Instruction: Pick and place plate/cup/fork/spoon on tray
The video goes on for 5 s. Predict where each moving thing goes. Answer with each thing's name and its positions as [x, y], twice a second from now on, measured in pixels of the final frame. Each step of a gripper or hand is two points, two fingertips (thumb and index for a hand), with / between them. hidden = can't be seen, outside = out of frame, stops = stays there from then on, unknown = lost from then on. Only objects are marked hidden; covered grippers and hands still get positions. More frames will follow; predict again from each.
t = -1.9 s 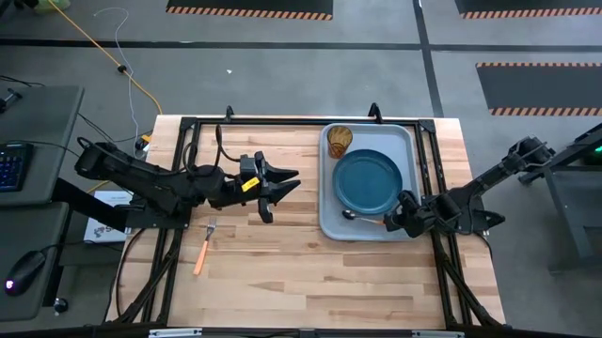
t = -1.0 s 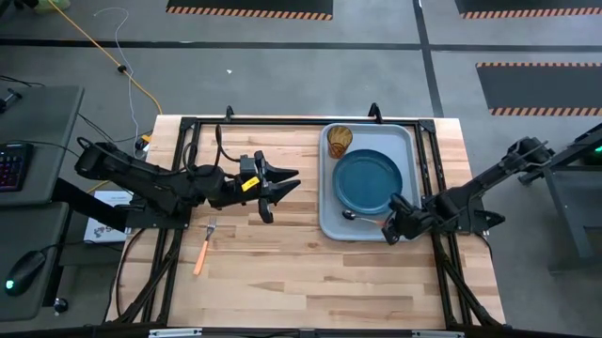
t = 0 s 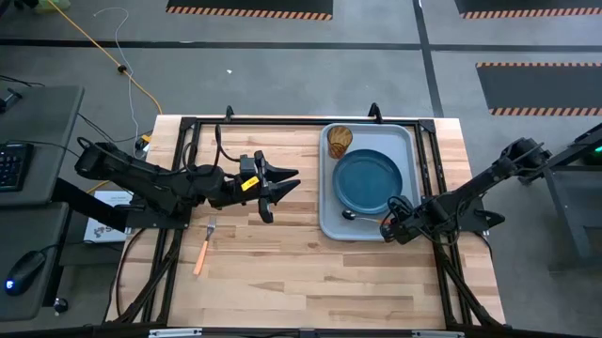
fork with orange handle: [204, 246] [204, 246] [204, 246] [204, 246] [204, 246] [204, 246] [210, 249] [213, 250] [214, 251] [215, 252] [221, 250]
robot's left gripper: [299, 172]/[301, 180] [299, 172]/[301, 180] [275, 179]/[279, 187] [219, 215]/[231, 222] [213, 234]/[225, 239] [205, 236]/[218, 240] [208, 239]/[219, 241] [212, 240]/[220, 242] [211, 240]/[219, 242] [212, 242]/[220, 245] [229, 236]/[230, 236]
robot's right gripper: [390, 226]/[390, 226] [394, 228]/[394, 228] [372, 218]/[372, 218] stops

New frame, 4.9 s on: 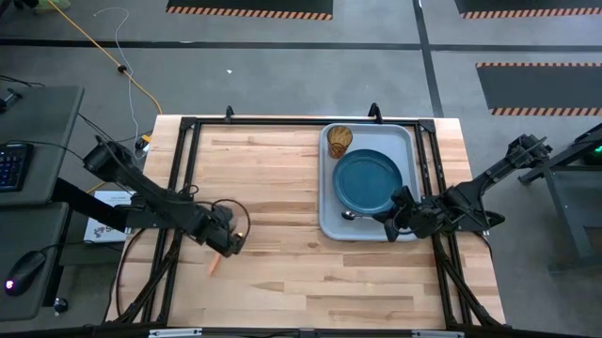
fork with orange handle: [221, 250] hidden hidden hidden hidden hidden [354, 225] [385, 226] [379, 226] [374, 227] [374, 228]
robot's left gripper: [224, 239]/[225, 239] [261, 215]/[262, 216] [311, 211]/[311, 212] [320, 209]/[321, 209] [327, 214]/[327, 214] [326, 209]/[328, 212] [313, 184]/[318, 193] [304, 179]/[306, 187] [299, 174]/[301, 182] [299, 161]/[302, 168] [299, 160]/[302, 166]
robot's right gripper: [373, 217]/[373, 217] [361, 212]/[361, 211] [335, 199]/[338, 197] [331, 201]/[335, 198] [332, 197]/[335, 195] [333, 196]/[334, 196] [355, 198]/[355, 198] [368, 215]/[368, 215] [359, 226]/[359, 226] [354, 231]/[354, 231] [349, 231]/[349, 231]

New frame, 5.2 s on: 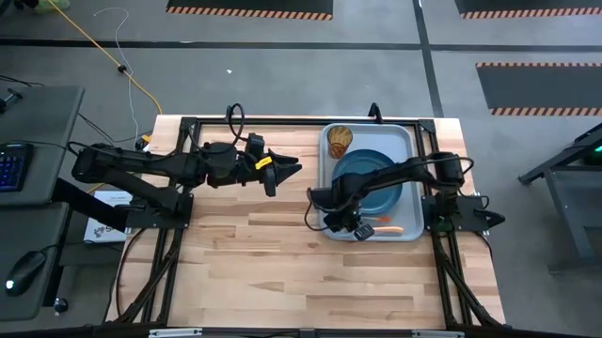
robot's right gripper: [351, 232]/[351, 232] [352, 233]/[350, 231] [355, 233]/[351, 227] [368, 228]/[368, 227] [360, 232]/[360, 232] [352, 233]/[352, 233] [350, 230]/[350, 230] [359, 231]/[359, 231] [377, 229]/[377, 229] [375, 230]/[375, 230] [382, 223]/[382, 223]

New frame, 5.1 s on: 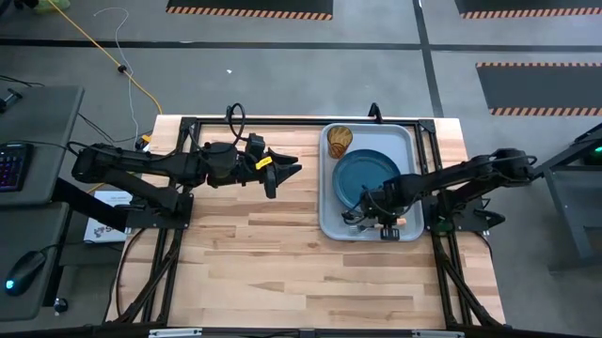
fork with orange handle: [377, 225] [377, 225] [370, 227] [365, 227] stops
robot's left gripper: [299, 159]/[302, 166] [299, 160]/[302, 166] [299, 160]/[302, 166] [298, 160]/[302, 167] [299, 163]/[302, 169] [300, 165]/[302, 172] [300, 168]/[302, 175] stops
robot's right gripper: [381, 222]/[381, 222] [384, 226]/[384, 226] [377, 229]/[377, 229] [371, 227]/[371, 227] stops

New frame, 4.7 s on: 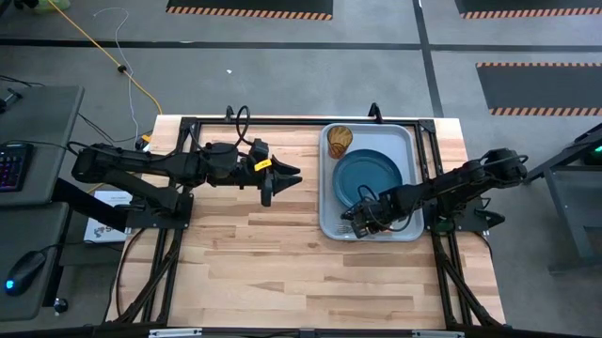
robot's left gripper: [301, 171]/[302, 178] [301, 171]/[302, 178] [297, 168]/[298, 176] [275, 155]/[276, 158] [254, 163]/[254, 163] [236, 174]/[236, 174] [234, 185]/[234, 185] [238, 193]/[238, 193] stops
robot's right gripper: [370, 229]/[370, 229] [370, 226]/[370, 226] [371, 219]/[371, 219] [371, 196]/[371, 196] [373, 189]/[373, 189] [372, 189]/[372, 189] [372, 189]/[372, 189] [373, 196]/[373, 196] [394, 214]/[394, 214] [406, 221]/[406, 221] [397, 212]/[397, 212]

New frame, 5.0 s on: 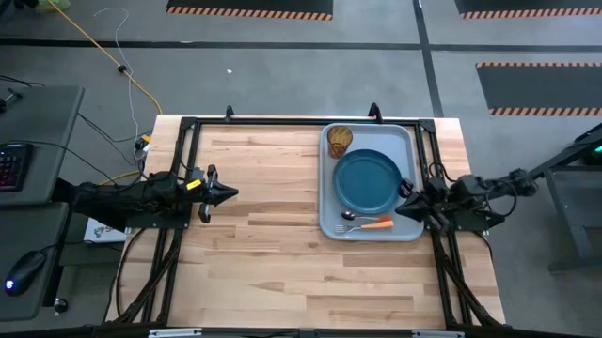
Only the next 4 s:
human hand: outside outside outside outside outside [4, 269]/[35, 248] [2, 276]/[27, 253] stops
robot's right gripper: [397, 212]/[397, 212] [379, 203]/[379, 203] stops

